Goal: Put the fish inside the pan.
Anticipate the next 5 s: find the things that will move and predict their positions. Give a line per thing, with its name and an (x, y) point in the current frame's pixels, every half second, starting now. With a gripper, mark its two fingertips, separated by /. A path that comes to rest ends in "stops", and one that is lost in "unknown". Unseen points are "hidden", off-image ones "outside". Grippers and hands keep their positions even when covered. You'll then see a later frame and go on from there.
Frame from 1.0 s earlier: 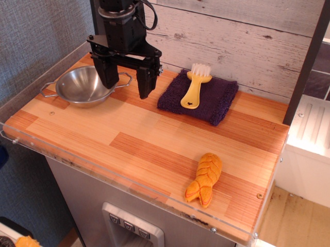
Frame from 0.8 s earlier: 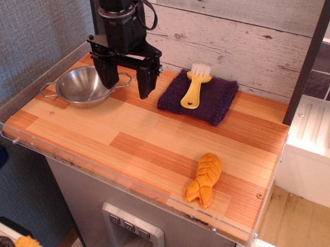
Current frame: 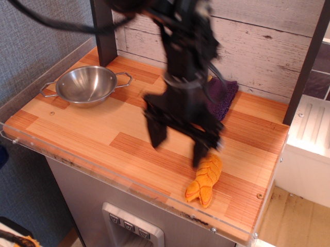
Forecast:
orange toy fish: (205, 179) (205, 177) (204, 174) (192, 160) (162, 96) (107, 65) (59, 58) (63, 56) (64, 57) (80, 70) (93, 91)
black robot gripper: (156, 147)/(195, 167) (169, 168)/(207, 188) (174, 175)/(210, 195) (177, 168)/(194, 178) (146, 104)/(161, 111) (93, 73)/(106, 79) (45, 66)/(56, 70) (47, 64)/(58, 70) (48, 65)/(60, 70) (60, 73)/(75, 79) (57, 66)/(84, 77)

